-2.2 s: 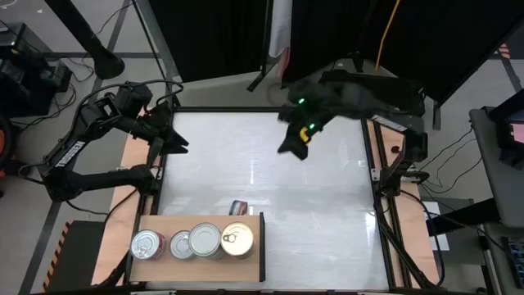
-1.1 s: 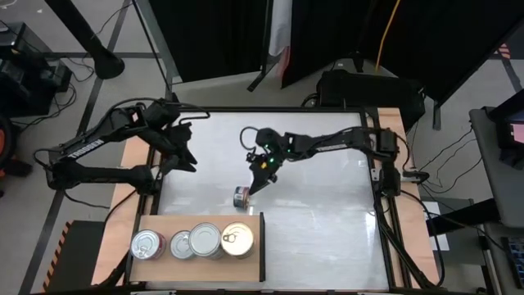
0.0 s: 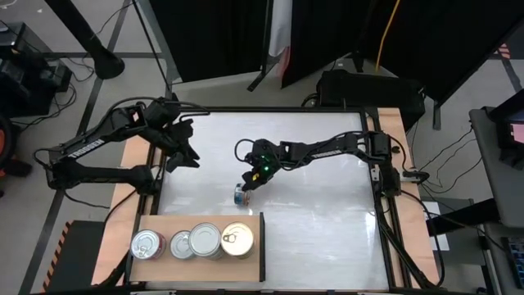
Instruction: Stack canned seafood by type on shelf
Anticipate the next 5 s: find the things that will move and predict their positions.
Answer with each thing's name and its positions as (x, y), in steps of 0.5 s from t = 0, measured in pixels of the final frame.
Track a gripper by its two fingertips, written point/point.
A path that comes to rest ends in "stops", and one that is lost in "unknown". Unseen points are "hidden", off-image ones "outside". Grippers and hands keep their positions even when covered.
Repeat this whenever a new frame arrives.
blue-labeled can with gold lid: (242, 195) (241, 193) (241, 189) (241, 182) (242, 177) (242, 175) (244, 170) (248, 159) (228, 196) (218, 228) (236, 236)
robot's left gripper: (199, 159)/(198, 166) (199, 159)/(199, 166) (199, 159)/(199, 166) (201, 143)/(206, 148) (214, 161)/(225, 162) (229, 170)/(248, 173) (238, 175)/(250, 177) (246, 142)/(254, 144) (226, 157)/(220, 154) (218, 223)/(213, 226) (234, 231)/(232, 237)
robot's right gripper: (241, 190)/(241, 190) (242, 192)/(242, 192) (241, 183)/(241, 183) (241, 164)/(241, 164) (259, 160)/(259, 160) (298, 144)/(298, 144) (303, 139)/(303, 139) (301, 137)/(301, 137) (317, 116)/(317, 116) (290, 142)/(290, 142) (289, 152)/(289, 152)

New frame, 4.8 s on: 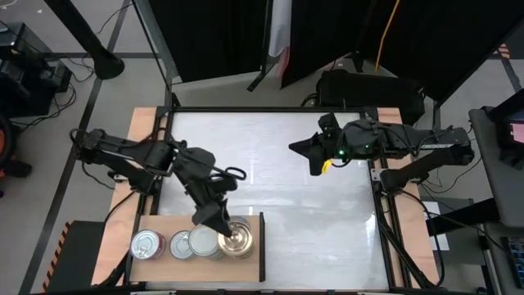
robot's left gripper: (232, 229)/(230, 235) (236, 227)/(233, 238) (236, 227)/(231, 239) (234, 225)/(227, 240) (238, 221)/(229, 238) (240, 218)/(230, 237) (227, 145)/(225, 158) (206, 135)/(206, 135) (208, 154)/(208, 154) (204, 164)/(204, 164) (200, 165)/(200, 165)
robot's right gripper: (289, 147)/(289, 147) (289, 151)/(289, 151) (290, 150)/(290, 150) (291, 152)/(291, 152) (291, 152)/(291, 152) (291, 152)/(291, 152) (285, 152)/(285, 152) (284, 154)/(284, 154) (280, 186)/(280, 186) (294, 190)/(294, 190) (309, 184)/(309, 184)

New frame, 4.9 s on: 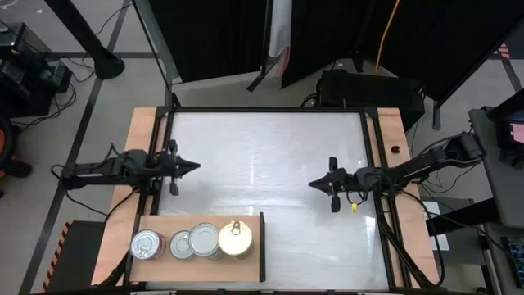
robot's left gripper: (201, 166)/(201, 166) (205, 167)/(205, 167) (204, 171)/(204, 171) (204, 169)/(204, 169) (204, 168)/(204, 168) (205, 174)/(205, 174) (204, 176)/(204, 176) stops
robot's right gripper: (307, 185)/(307, 185) (309, 185)/(309, 185) (313, 183)/(313, 183) (321, 185)/(321, 185) (324, 186)/(324, 186) (329, 178)/(329, 178) stops

